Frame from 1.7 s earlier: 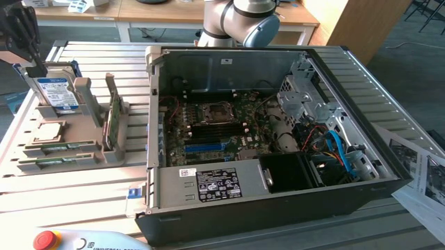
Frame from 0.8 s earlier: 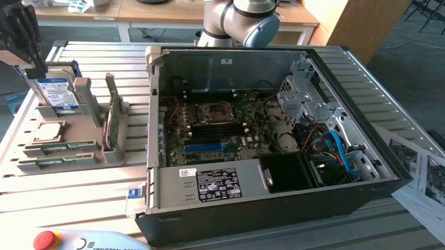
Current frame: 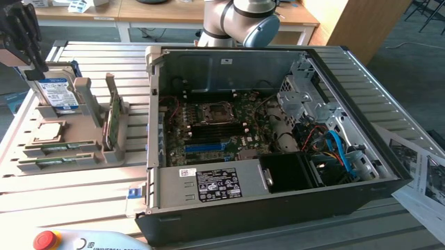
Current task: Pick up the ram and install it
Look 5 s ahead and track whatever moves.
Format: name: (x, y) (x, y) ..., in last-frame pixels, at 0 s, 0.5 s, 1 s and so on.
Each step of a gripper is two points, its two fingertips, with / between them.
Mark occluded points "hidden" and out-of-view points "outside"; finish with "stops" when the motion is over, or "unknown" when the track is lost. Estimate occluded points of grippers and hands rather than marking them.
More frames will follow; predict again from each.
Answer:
gripper: (41, 72)/(38, 79) (42, 73)/(39, 80) (42, 75)/(39, 82) (43, 77)/(40, 84) (43, 79)/(40, 86) (44, 80)/(41, 88) (43, 82)/(40, 89) (43, 84)/(40, 91) (42, 86)/(39, 94) (41, 89)/(38, 96) (40, 91)/(37, 99)

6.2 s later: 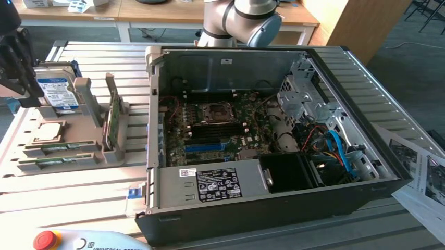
gripper: (37, 97)/(34, 105) (37, 97)/(34, 105) (38, 97)/(35, 106) (38, 99)/(35, 107) (39, 101)/(36, 109) (40, 103)/(37, 111) (41, 106)/(38, 114) (43, 109)/(40, 117) (45, 111)/(42, 120) (46, 114)/(44, 122) (47, 116)/(45, 124)

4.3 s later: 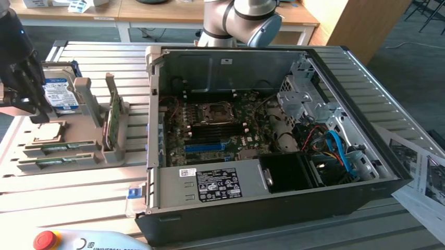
gripper: (46, 113)/(43, 121) (47, 115)/(44, 123) (48, 117)/(46, 125) (49, 119)/(47, 127) (50, 120)/(48, 128) (51, 122)/(49, 130) (52, 123)/(49, 132) (53, 125)/(50, 133) (53, 127)/(51, 135) stops

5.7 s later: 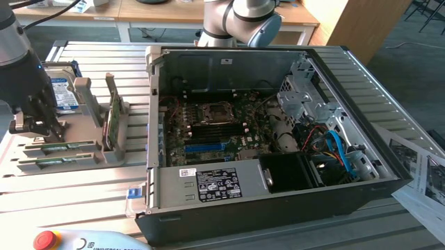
gripper: (56, 132)/(54, 140) (57, 133)/(54, 141) (57, 134)/(55, 143) (58, 136)/(56, 144) (58, 137)/(56, 145) (59, 138)/(57, 146) (59, 140)/(58, 148) (60, 141)/(58, 149) (60, 142)/(59, 150) stops

